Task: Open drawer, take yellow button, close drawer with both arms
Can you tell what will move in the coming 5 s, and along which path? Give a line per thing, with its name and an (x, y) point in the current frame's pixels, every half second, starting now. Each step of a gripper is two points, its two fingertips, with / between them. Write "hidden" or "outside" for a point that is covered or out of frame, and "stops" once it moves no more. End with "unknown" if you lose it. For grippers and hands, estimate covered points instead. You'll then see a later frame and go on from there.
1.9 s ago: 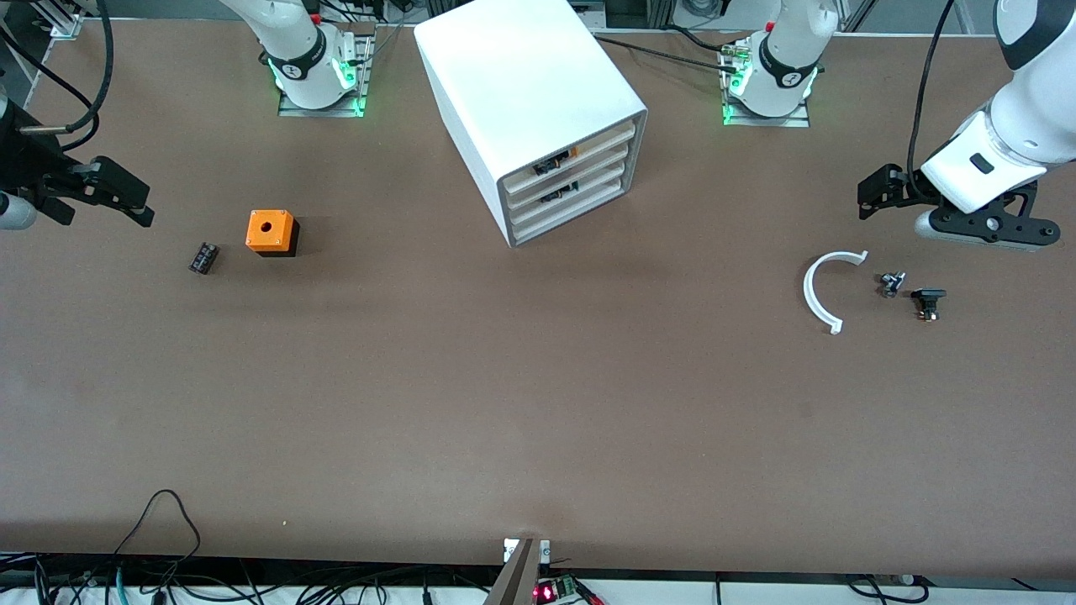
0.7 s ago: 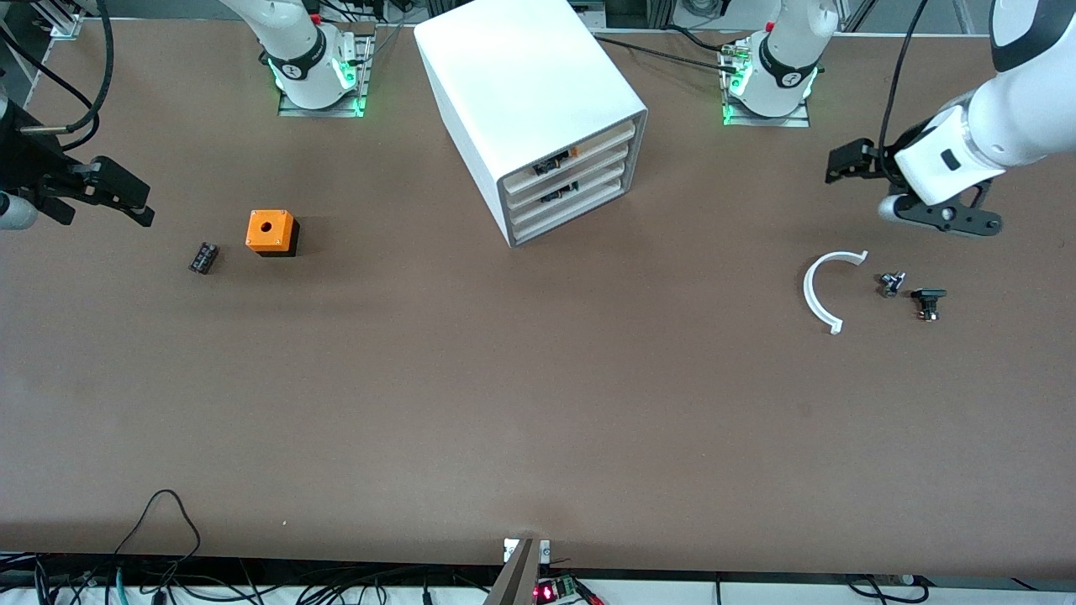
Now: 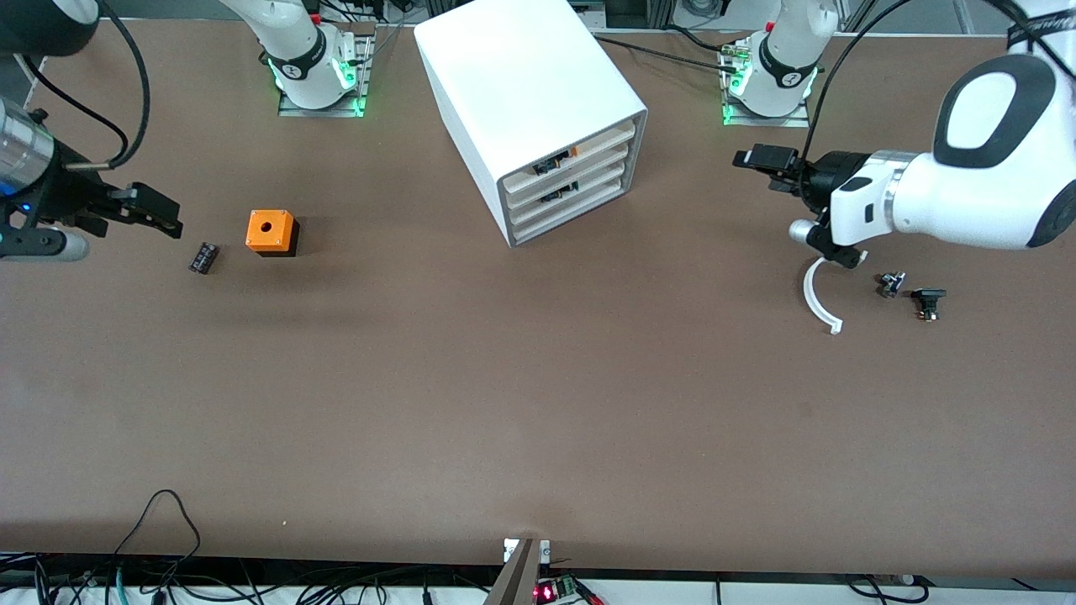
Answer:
white cabinet drawer: (541, 104) (541, 104) (541, 104) (541, 104) (541, 104) (541, 104) (542, 105) (551, 122) (575, 161) (588, 183) (590, 187)
yellow button with black body: (555, 161) (555, 161) (555, 161) (555, 161) (555, 161) (555, 161) (555, 162) (570, 177) (599, 215) (614, 238) (611, 242)
robot's left gripper: (734, 158)/(767, 181) (685, 166)/(696, 191) (629, 151)/(635, 165) (624, 150)/(632, 169) (612, 147)/(617, 164) (603, 137)/(607, 154) (593, 139)/(595, 144) (596, 143)/(597, 146) (636, 194)/(637, 198) (657, 223)/(659, 231) (692, 208)/(706, 237)
robot's right gripper: (108, 232)/(176, 234) (142, 273)/(206, 271) (189, 315)/(247, 312) (232, 347)/(285, 343) (284, 350)/(334, 345) (325, 342)/(375, 341) (352, 334)/(402, 338) (373, 328)/(423, 336) (403, 316)/(450, 334) (463, 281)/(506, 309) (520, 246)/(566, 272)

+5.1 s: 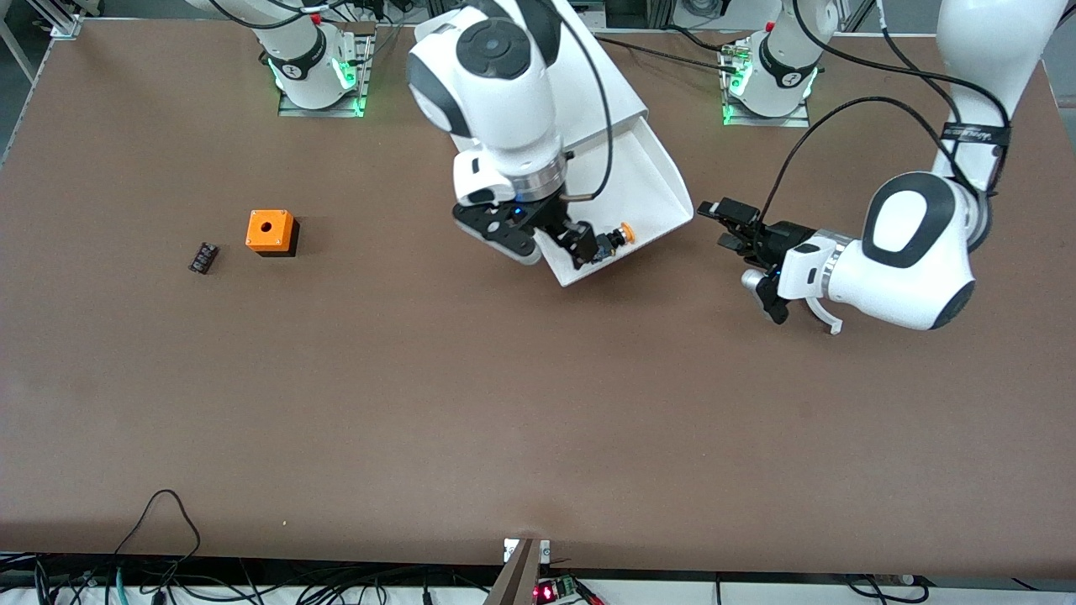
white cabinet drawer: (590, 187) (590, 187) (590, 187) (590, 187) (590, 187) (587, 183) (583, 177) (579, 172) (553, 131) (542, 107) (541, 104)
yellow button with black body: (610, 242) (608, 244) (608, 243) (610, 241) (612, 238) (563, 265) (502, 301) (441, 336) (364, 356) (314, 366) (292, 371)
robot's left gripper: (701, 207)/(719, 236) (763, 221)/(806, 249) (818, 271)/(876, 298) (816, 293)/(877, 304) (796, 311)/(853, 296) (767, 325)/(820, 307) (675, 304)/(720, 285) (614, 257)/(657, 237) (576, 212)/(619, 194) (558, 186)/(602, 170) (556, 183)/(600, 167)
robot's right gripper: (533, 237)/(580, 263) (581, 227)/(620, 257) (588, 226)/(623, 259) (595, 236)/(617, 257) (599, 233)/(616, 248) (589, 243)/(609, 257) (518, 306)/(539, 318) (428, 340)/(451, 348) (349, 360)/(372, 363) (300, 371)/(322, 372) (281, 375)/(302, 375)

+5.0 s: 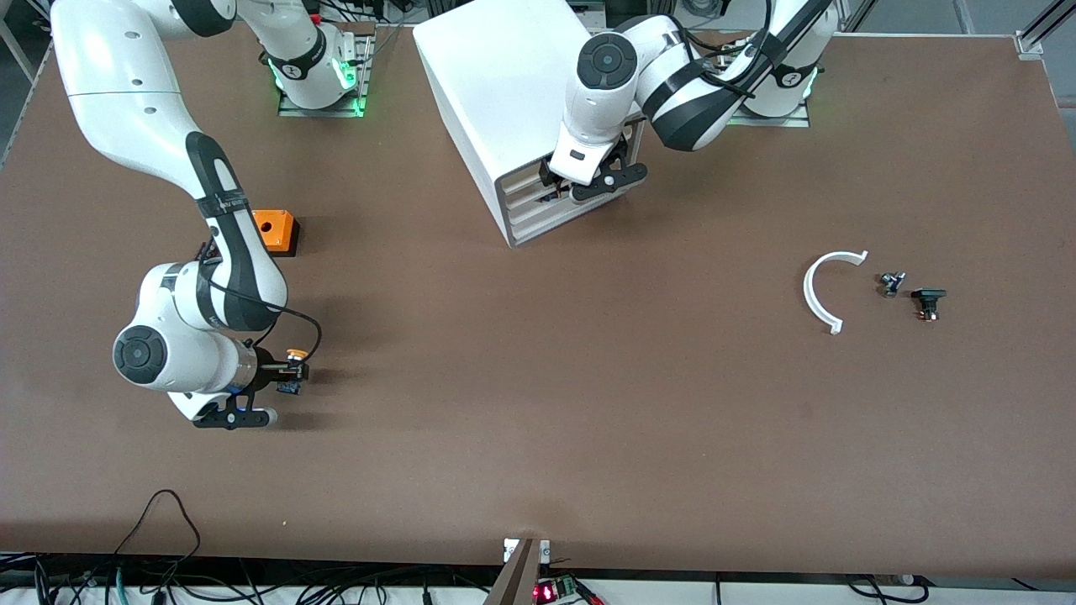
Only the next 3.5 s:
robot's left gripper: (556, 182)/(600, 167) (553, 184)/(596, 168) (616, 226)/(667, 205) (748, 259)/(814, 254) (868, 245)/(937, 252) (872, 220)/(939, 230) stops
robot's right gripper: (280, 375)/(302, 375) (273, 375)/(294, 374) (260, 377)/(299, 375) (236, 377)/(282, 375) (201, 356)/(251, 356) (154, 306)/(210, 310) (116, 252)/(177, 257) (89, 240)/(155, 244)

